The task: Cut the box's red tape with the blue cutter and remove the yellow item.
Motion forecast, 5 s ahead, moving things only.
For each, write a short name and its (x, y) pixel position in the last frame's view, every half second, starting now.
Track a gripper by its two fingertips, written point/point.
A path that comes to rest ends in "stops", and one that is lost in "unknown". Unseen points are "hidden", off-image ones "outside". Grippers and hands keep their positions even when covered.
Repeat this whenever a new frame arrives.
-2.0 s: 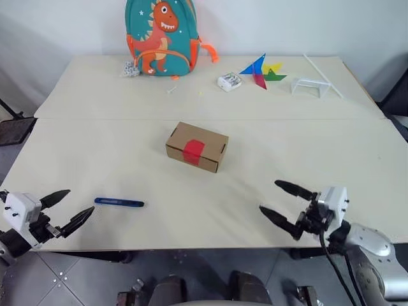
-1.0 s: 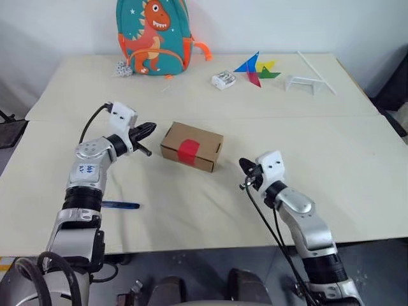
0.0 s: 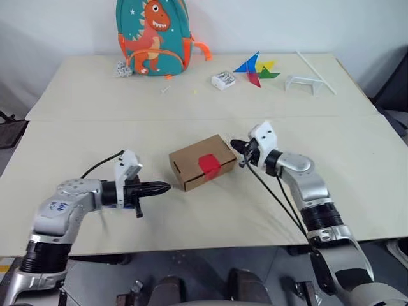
cardboard box with red tape: (203, 162) (206, 161) (209, 166) (211, 171) (213, 173) (211, 173) (214, 174) (215, 174) (215, 174) (218, 174) (221, 174)
blue cutter: (115, 205) (119, 202) hidden hidden hidden (113, 205) (116, 203) (117, 203) (117, 203) (127, 204) (158, 212)
left gripper: (171, 185)/(171, 187) (176, 126)/(175, 129) (184, 149)/(184, 152) (193, 172)/(192, 174) (181, 183)/(183, 187) (103, 171)/(113, 183) (86, 186)/(92, 208) (89, 192)/(91, 222) (112, 189)/(111, 213) (122, 197)/(120, 209) (152, 208)/(150, 214)
right gripper: (231, 140)/(230, 143) (232, 177)/(231, 180) (231, 169)/(230, 172) (229, 161)/(228, 164) (233, 158)/(231, 164) (254, 165)/(251, 184) (237, 178)/(235, 215) (232, 190)/(230, 238) (242, 194)/(237, 239) (246, 195)/(240, 239) (259, 205)/(253, 245)

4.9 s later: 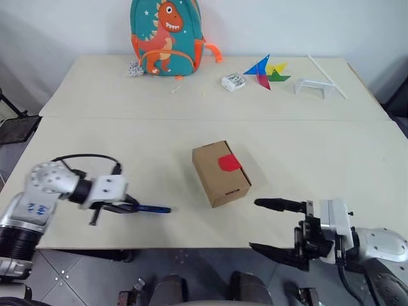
blue cutter: (146, 208) (207, 226) (215, 222) (219, 222) (220, 222) (219, 222) (214, 220) (222, 205) (229, 181) (233, 178) (233, 178)
left gripper: (140, 205)/(138, 210) (200, 222)/(198, 228) (212, 219)/(210, 224) (213, 219)/(211, 224) (213, 219)/(211, 224) (212, 218)/(211, 223) (207, 216)/(205, 221) (215, 199)/(212, 205) (227, 175)/(224, 182) (229, 173)/(226, 179) (228, 172)/(225, 178)
right gripper: (254, 202)/(249, 244) (278, 217)/(270, 253) (259, 225)/(259, 229) (235, 222)/(235, 226) (222, 220)/(222, 223) (213, 218)/(213, 222) (225, 222)/(225, 225) (254, 210)/(254, 218) (251, 182)/(241, 193) (226, 177)/(225, 181) (223, 177)/(222, 181)

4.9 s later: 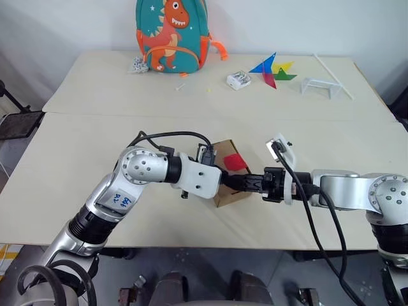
blue cutter: (233, 178) (231, 177) (228, 175) (245, 171) (283, 174) (280, 162) (254, 151) (259, 149) (258, 147) (254, 148) (252, 150)
left gripper: (229, 172)/(226, 178) (225, 171)/(222, 177) (207, 169)/(203, 191) (175, 159)/(176, 180) (179, 153)/(180, 161) (205, 153)/(204, 156) (219, 152)/(218, 154) (223, 152)/(222, 155) (225, 152)/(224, 155) (221, 153)/(220, 156) (215, 155)/(215, 157)
right gripper: (223, 178)/(222, 182) (223, 176)/(222, 180) (228, 175)/(227, 179) (249, 174)/(248, 178) (288, 178)/(286, 182) (280, 165)/(278, 169) (252, 153)/(250, 157) (256, 150)/(255, 153) (254, 148)/(253, 151) (250, 148)/(248, 152) (247, 150)/(246, 153)

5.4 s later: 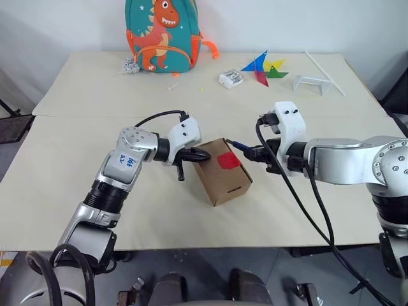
blue cutter: (250, 151) (250, 149) (251, 146) (250, 150) (249, 147) (249, 150) (251, 160) (258, 168) (265, 176) (272, 179) (288, 169)
left gripper: (211, 156)/(210, 158) (211, 156)/(211, 158) (212, 156)/(211, 159) (212, 156)/(211, 159) (212, 156)/(211, 159) (211, 156)/(211, 159) (211, 157)/(210, 159) (215, 158)/(214, 161) (219, 159)/(218, 162) stops
right gripper: (245, 151)/(244, 154) (245, 149)/(244, 152) (246, 147)/(245, 150) (245, 151)/(244, 154) (244, 147)/(243, 151) (244, 151)/(243, 154) (245, 161)/(244, 164) (253, 169)/(252, 172) (261, 178)/(259, 181) (270, 181)/(268, 184) (287, 171)/(286, 175)

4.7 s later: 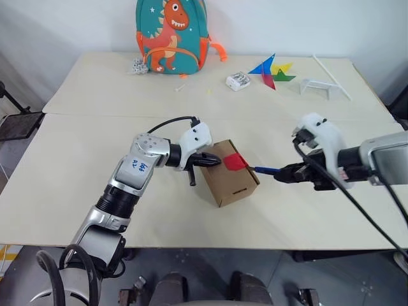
cardboard box with red tape: (228, 173) (226, 173) (226, 173) (224, 173) (224, 173) (223, 174) (220, 176) stops
blue cutter: (275, 172) (296, 168) (333, 164) (327, 171) stops
left gripper: (222, 160)/(221, 163) (219, 162)/(219, 164) (217, 163)/(216, 165) (213, 161)/(212, 164) (191, 170)/(191, 173) (187, 179)/(187, 181) (185, 180)/(185, 182) (185, 174)/(185, 176) (200, 168)/(200, 171) (212, 164)/(212, 166) (216, 166)/(216, 169)
right gripper: (275, 173)/(273, 177) (295, 169)/(294, 173) (334, 168)/(331, 171) (345, 165)/(328, 173) (292, 166)/(283, 173) (249, 168)/(249, 171) (254, 179)/(254, 181) (261, 178)/(259, 182) (247, 173)/(246, 176) (235, 169)/(235, 171) (239, 171)/(239, 174)

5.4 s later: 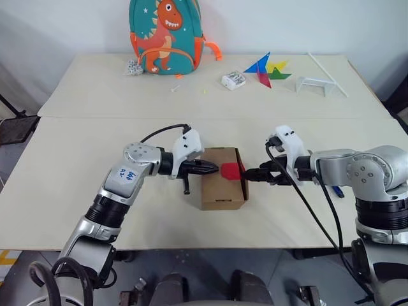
cardboard box with red tape: (224, 178) (228, 179) (229, 179) (228, 179) (226, 179) (223, 179) (221, 180) (220, 180) (219, 180) (224, 173) (230, 163)
blue cutter: (326, 174) (326, 174) (324, 174) (323, 173) (320, 171) (315, 169) (312, 168) (310, 168) (310, 168) (314, 170) (320, 172)
left gripper: (219, 168)/(219, 170) (219, 168)/(219, 171) (218, 168)/(217, 170) (208, 161)/(208, 163) (202, 158)/(201, 161) (209, 168)/(208, 170) (208, 168)/(208, 170) (207, 168)/(207, 171) (208, 168)/(207, 171) (208, 164)/(207, 166) (207, 158)/(207, 161)
right gripper: (242, 173)/(242, 176) (252, 177)/(252, 179) (263, 173)/(263, 175) (261, 165)/(266, 170) (249, 169)/(259, 177) (242, 168)/(252, 177) (237, 170)/(244, 177) (235, 175)/(235, 177) (235, 179)/(236, 181) (239, 168)/(240, 170) (244, 152)/(245, 155)

